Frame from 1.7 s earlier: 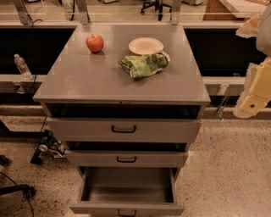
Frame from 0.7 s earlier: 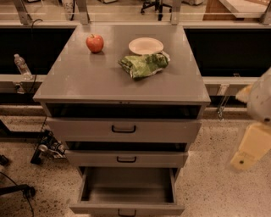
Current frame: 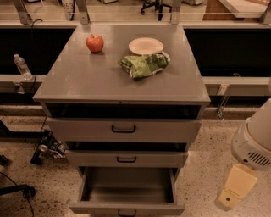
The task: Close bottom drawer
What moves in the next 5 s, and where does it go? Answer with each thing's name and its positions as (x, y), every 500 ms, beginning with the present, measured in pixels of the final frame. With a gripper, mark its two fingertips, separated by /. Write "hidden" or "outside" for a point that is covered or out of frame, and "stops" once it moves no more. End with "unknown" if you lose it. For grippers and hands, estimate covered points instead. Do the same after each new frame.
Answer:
robot gripper with yellow fingers: (222, 207)/(219, 201) (205, 209)/(203, 203) (189, 211)/(186, 206) (170, 215)/(168, 210) (160, 215)/(158, 215) (154, 215)/(152, 215) (149, 215)/(147, 215) (147, 215)/(145, 215) (147, 215)/(145, 215) (148, 215)/(146, 215) (150, 215)/(148, 215)

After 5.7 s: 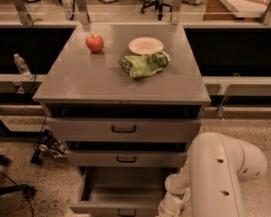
grey drawer with black handle: (127, 192) (127, 192) (127, 192) (127, 191) (127, 190) (127, 186) (127, 184) (127, 183) (127, 182) (127, 180) (127, 178)
robot gripper with yellow fingers: (152, 215)/(150, 215) (152, 215)/(150, 215) (153, 215)/(151, 215) (154, 215)/(152, 215) (154, 215)/(152, 215) (154, 215)/(152, 212) (153, 211)/(150, 208) (152, 208)/(149, 205) (151, 204)/(149, 201) (150, 199)/(148, 196) (149, 193)/(147, 190)

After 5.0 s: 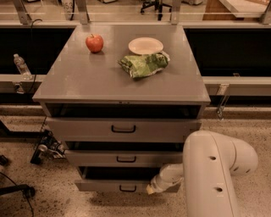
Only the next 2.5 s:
robot gripper with yellow fingers: (149, 193)/(147, 190) (149, 189)/(147, 185) (149, 184)/(147, 181) (150, 184)/(148, 180) (151, 184)/(149, 180) (158, 185)/(156, 182)

